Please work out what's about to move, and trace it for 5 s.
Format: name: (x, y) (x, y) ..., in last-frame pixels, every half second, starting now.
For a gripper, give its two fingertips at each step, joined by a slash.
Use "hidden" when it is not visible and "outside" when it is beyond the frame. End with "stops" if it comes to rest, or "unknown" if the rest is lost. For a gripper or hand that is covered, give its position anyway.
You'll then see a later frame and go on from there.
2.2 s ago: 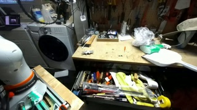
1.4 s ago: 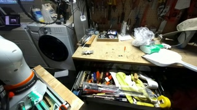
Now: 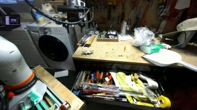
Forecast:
gripper: (81, 33)/(70, 33) (85, 43)/(73, 43) (85, 44)/(73, 44) (89, 45)/(77, 45) (92, 49)/(81, 49) (93, 50)/(83, 50) (94, 49)/(84, 49) (94, 49)/(84, 50) (95, 50)/(86, 50) (95, 51)/(86, 51) (94, 51)/(87, 51)

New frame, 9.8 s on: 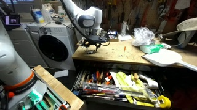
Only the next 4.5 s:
gripper: (96, 51)/(87, 50) (96, 51)/(88, 50) (97, 50)/(88, 50) (96, 51)/(88, 50) (96, 51)/(88, 50) (95, 51)/(90, 50) (97, 50)/(88, 49) (98, 45)/(88, 45) (96, 41)/(86, 40) (90, 35)/(81, 34)

